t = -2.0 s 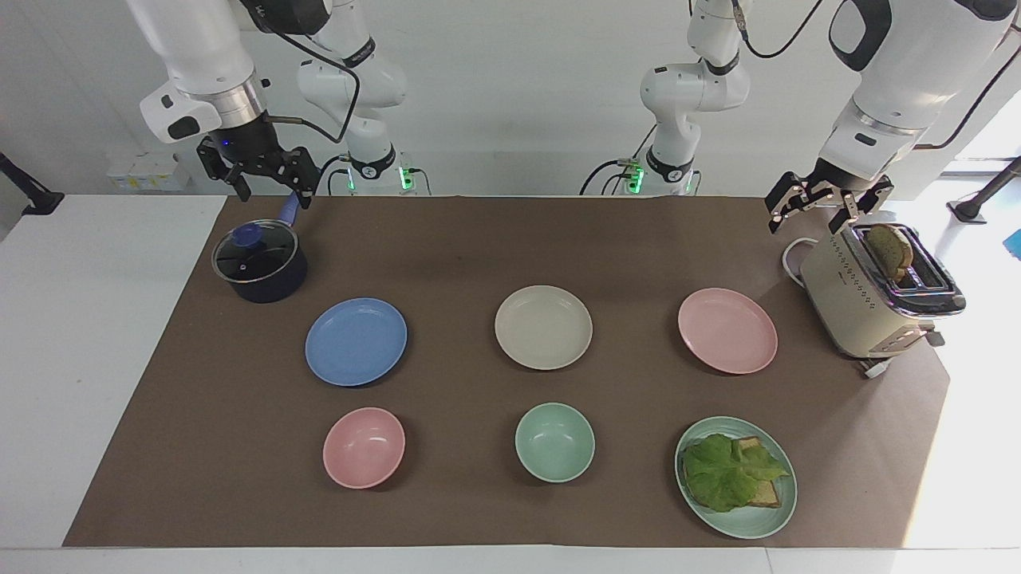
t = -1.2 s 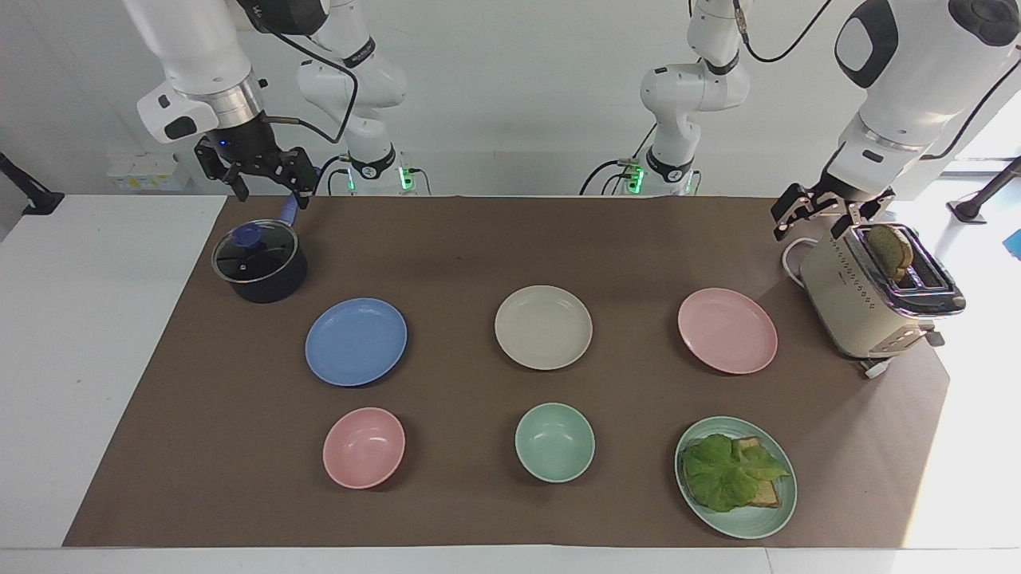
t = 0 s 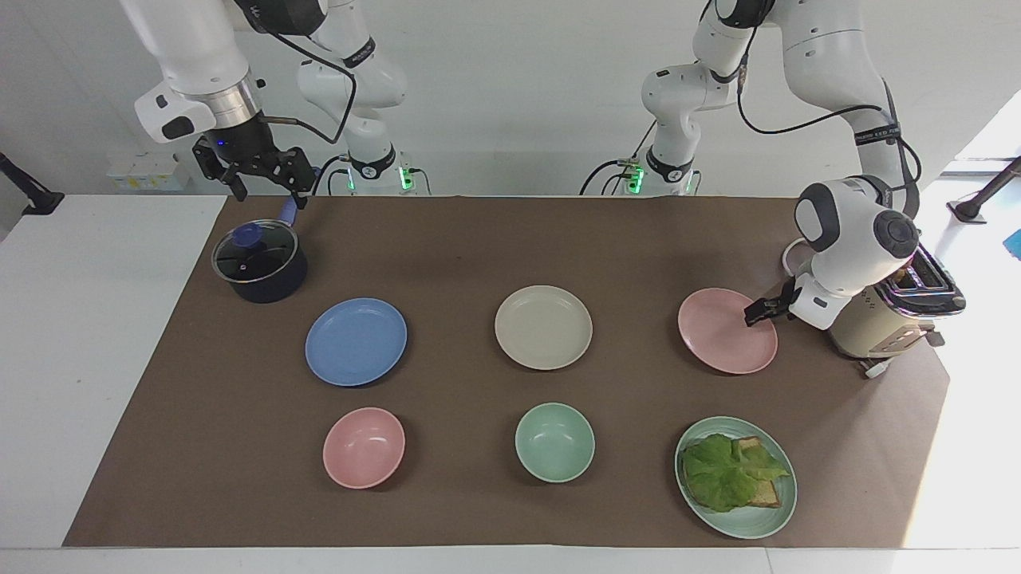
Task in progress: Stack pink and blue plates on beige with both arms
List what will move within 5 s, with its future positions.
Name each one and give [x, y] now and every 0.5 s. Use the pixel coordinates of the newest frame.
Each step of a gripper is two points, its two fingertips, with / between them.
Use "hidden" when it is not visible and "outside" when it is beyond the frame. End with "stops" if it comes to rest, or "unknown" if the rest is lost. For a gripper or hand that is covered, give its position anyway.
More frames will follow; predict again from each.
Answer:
pink plate: [727, 330] [727, 330] [723, 330] [698, 314] [616, 306] [561, 320] [547, 324] stops
robot's left gripper: [752, 322]/[790, 315] [738, 316]/[774, 310] [752, 316]/[760, 315] [759, 291]/[761, 291] [666, 287]/[668, 287] [598, 307]/[600, 307] [591, 313]/[613, 310] [688, 328]/[729, 322] [780, 296]/[831, 294] [769, 264]/[823, 263] [786, 265]/[839, 262]
robot's right gripper: [244, 197]/[300, 204] [244, 197]/[300, 204] [241, 197]/[297, 204] [239, 196]/[295, 204] [239, 196]/[294, 205] [238, 196]/[294, 205] [238, 196]/[294, 205] [238, 196]/[294, 205] [238, 197]/[294, 206] [234, 220]/[289, 229] [257, 278]/[306, 286]

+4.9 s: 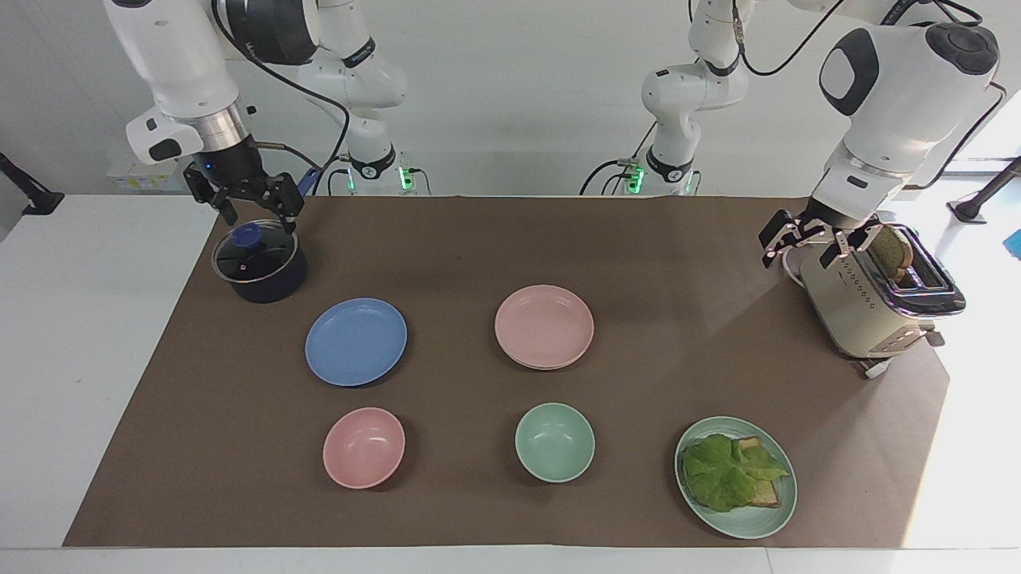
blue plate: [356, 341] [356, 341] [356, 341] [356, 341] [360, 344] [362, 341] [389, 295] [452, 293] [510, 305] [536, 319] [546, 328]
robot's right gripper: [251, 266]/[301, 274] [274, 315]/[319, 320] [299, 331]/[324, 333] [298, 336]/[313, 336] [313, 338]/[315, 338] [313, 330]/[314, 330] [331, 291]/[332, 291] [401, 295]/[403, 295] [462, 306]/[463, 305] [495, 320]/[496, 320] [495, 327]/[497, 326]

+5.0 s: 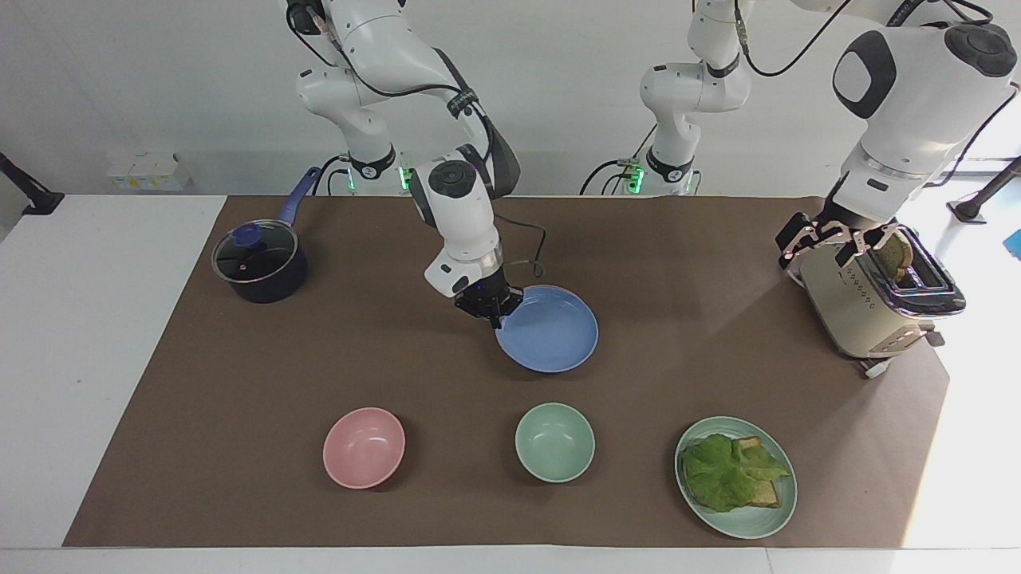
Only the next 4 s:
robot's right gripper: [495, 327]/[497, 326] [492, 326]/[498, 326] [477, 322]/[507, 321] [394, 295]/[441, 299] [262, 262]/[312, 271] [219, 219]/[273, 228] [214, 206]/[270, 214] [218, 208]/[274, 215] [230, 208]/[286, 216]

